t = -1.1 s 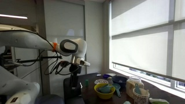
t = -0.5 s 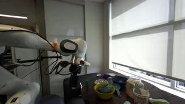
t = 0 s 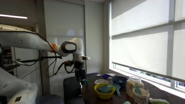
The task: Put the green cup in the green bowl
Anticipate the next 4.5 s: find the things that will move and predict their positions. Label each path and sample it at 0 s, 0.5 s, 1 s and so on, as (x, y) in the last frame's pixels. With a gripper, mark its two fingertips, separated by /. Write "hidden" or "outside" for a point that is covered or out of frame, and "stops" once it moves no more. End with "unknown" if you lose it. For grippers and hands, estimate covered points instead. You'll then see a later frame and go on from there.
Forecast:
small green cylindrical cup: (87, 83) (87, 83) (87, 83) (87, 82) (89, 79) (91, 75) (99, 71) (111, 70) (118, 72) (119, 76)
gripper: (83, 84)/(79, 82) (88, 78)/(82, 77) (89, 82)/(83, 80) (88, 83)/(86, 82) (90, 75)/(88, 75) (91, 74)/(88, 74) (101, 69)/(99, 69) (114, 69)/(112, 68) (119, 72)/(117, 71) (120, 75)/(118, 74)

